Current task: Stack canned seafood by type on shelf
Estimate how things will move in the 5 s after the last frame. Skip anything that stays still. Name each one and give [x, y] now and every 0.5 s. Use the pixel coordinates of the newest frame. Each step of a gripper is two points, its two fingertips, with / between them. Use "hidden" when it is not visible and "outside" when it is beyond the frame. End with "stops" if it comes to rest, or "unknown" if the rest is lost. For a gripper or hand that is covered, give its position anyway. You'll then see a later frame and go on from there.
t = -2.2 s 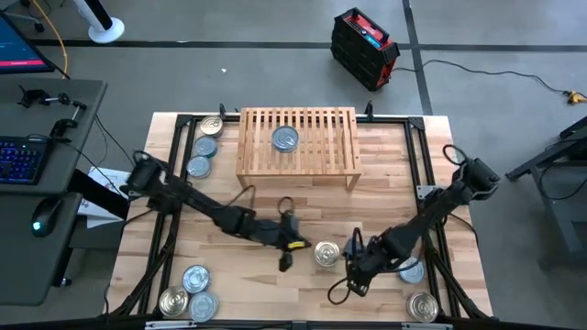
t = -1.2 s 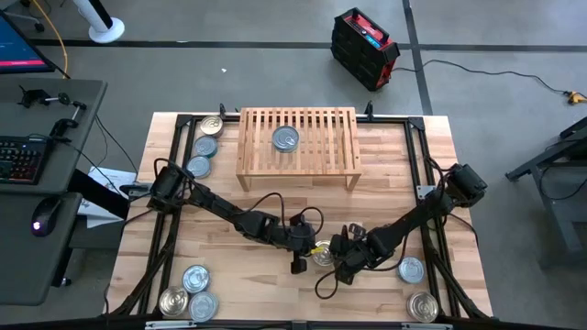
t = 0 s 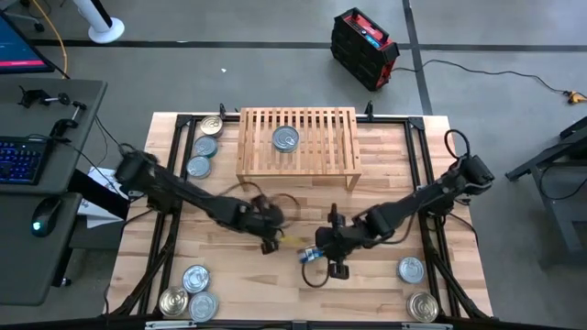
silver-lidded can with blue label: [312, 254] [311, 254] [311, 254] [312, 240] [320, 179] hidden hidden hidden [347, 128] stops
robot's left gripper: [279, 225]/[279, 225] [256, 228]/[256, 228] [250, 210]/[250, 210] [223, 177]/[223, 177] [217, 177]/[217, 177] [217, 189]/[217, 189] [218, 189]/[218, 189] [218, 190]/[218, 190] [220, 185]/[220, 185] [229, 196]/[229, 196] [282, 252]/[282, 252]
robot's right gripper: [321, 255]/[321, 252] [321, 264]/[315, 242] [317, 263]/[310, 243] [308, 258]/[306, 247] [331, 167]/[335, 157] [343, 131]/[346, 122] [342, 139]/[346, 124] [335, 150]/[340, 134] [354, 207]/[358, 200] [404, 275]/[404, 275] [413, 270]/[413, 270]

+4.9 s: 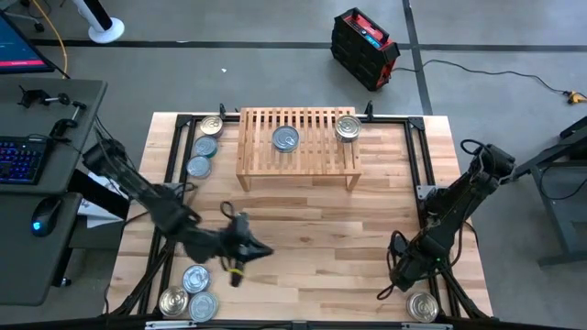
blue-grey can: hidden hidden hidden [342, 253] [343, 251] [342, 251] [339, 251] [334, 250] [327, 243] [323, 236] hidden
robot's left gripper: [274, 251]/[274, 251] [301, 262]/[301, 262] [300, 258]/[300, 258] [311, 244]/[311, 244] [338, 248]/[338, 248] [332, 250]/[332, 250] [331, 251]/[331, 251] [321, 249]/[321, 249] [318, 248]/[318, 248] [286, 242]/[286, 242] [255, 189]/[255, 189]
robot's right gripper: [414, 273]/[414, 273] [399, 268]/[399, 268] [336, 252]/[336, 252] [344, 254]/[344, 254] [367, 264]/[367, 264] [358, 252]/[358, 252] [353, 249]/[353, 249] [342, 252]/[342, 252] [336, 248]/[336, 248] [330, 246]/[331, 244] [310, 227]/[324, 214]

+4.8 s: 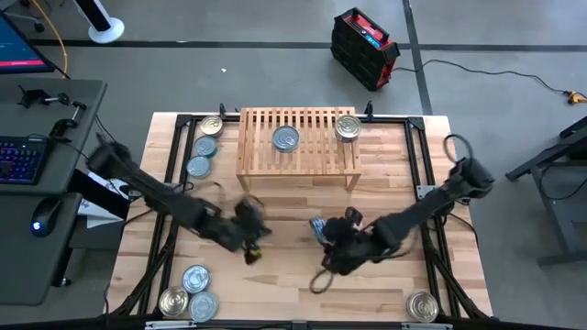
robot's left gripper: [272, 231]/[272, 231] [224, 164]/[224, 164] [219, 173]/[219, 173] [219, 177]/[219, 177] [219, 177]/[219, 177] [219, 178]/[219, 178] [239, 182]/[239, 182] [244, 178]/[244, 178] [229, 164]/[229, 164] stops
robot's right gripper: [320, 240]/[326, 228] [300, 215]/[317, 206] [303, 218]/[322, 213] [306, 229]/[326, 232] [305, 230]/[324, 235] [310, 228]/[322, 229] [309, 215]/[316, 216] [306, 143]/[312, 141] [309, 135]/[316, 133] [308, 137]/[315, 134] [304, 133]/[310, 132]

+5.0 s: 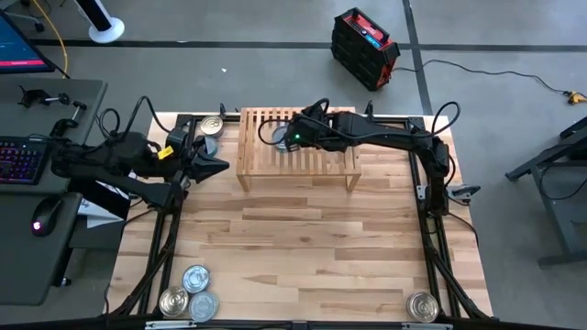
blue-grey can: hidden hidden hidden hidden [313, 132] [315, 134] [316, 137] [319, 138] stops
blue-grey can: [284, 139] [277, 142] stops
robot's left gripper: [230, 164]/[230, 164] [222, 161]/[222, 161] [205, 154]/[205, 154] [203, 154]/[203, 154] [204, 146]/[204, 146] [204, 144]/[204, 144] [204, 145]/[204, 145] [204, 145]/[204, 145] [204, 145]/[204, 145] [218, 140]/[218, 140] [227, 141]/[227, 141]
robot's right gripper: [304, 133]/[310, 132] [294, 130]/[301, 129] [296, 134]/[302, 133] [322, 132]/[328, 130] [315, 131]/[318, 132] [310, 135]/[315, 137] [312, 140]/[323, 143] [317, 147]/[329, 151] [327, 148]/[338, 150] [330, 152]/[330, 152] [328, 149]/[328, 149]

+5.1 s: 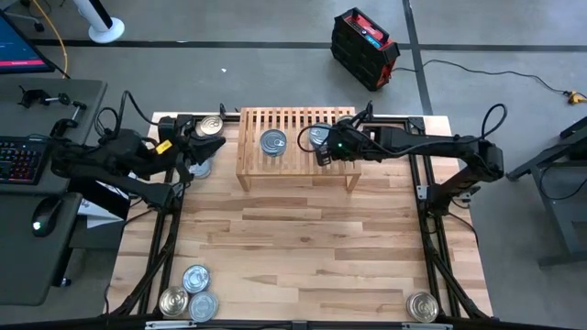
robot's left gripper: [226, 139]/[226, 139] [253, 170]/[253, 170] [269, 164]/[269, 164] [260, 166]/[260, 166] [233, 155]/[233, 155] [226, 168]/[226, 168] [226, 169]/[226, 169] [238, 173]/[238, 173] [246, 183]/[246, 183] [252, 211]/[252, 211] [276, 270]/[276, 270]
robot's right gripper: [328, 149]/[328, 149] [318, 164]/[318, 164] [324, 167]/[324, 167] [324, 166]/[324, 166] [330, 156]/[330, 156] [332, 166]/[332, 166] [331, 172]/[331, 172] [333, 195]/[333, 195] [330, 217]/[330, 217] [319, 256]/[319, 256] [348, 311]/[348, 311]

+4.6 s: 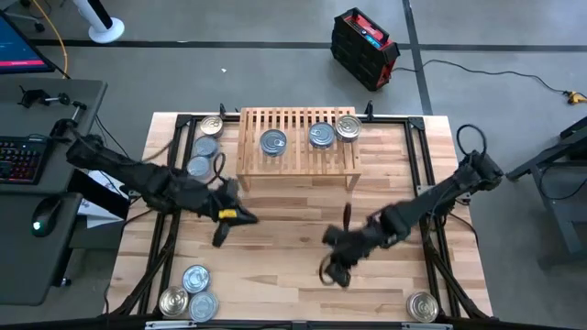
blue-grey can: [203, 306] [203, 306] [203, 306] hidden hidden hidden hidden [260, 236] stops
robot's left gripper: [259, 222]/[259, 222] [274, 283]/[274, 283] [219, 294]/[219, 294] [199, 303]/[199, 303] [202, 319]/[202, 319] [238, 292]/[238, 292] [268, 247]/[268, 247] [248, 173]/[248, 173] [275, 153]/[275, 153] [259, 139]/[259, 139] [260, 146]/[260, 146]
robot's right gripper: [326, 274]/[326, 273] [337, 302]/[337, 302] [310, 270]/[310, 270] [314, 261]/[314, 261] [324, 259]/[324, 259] [325, 259]/[325, 259] [326, 255]/[326, 255] [301, 227]/[301, 227] [321, 156]/[321, 156] [360, 148]/[360, 148] [361, 147]/[361, 147]

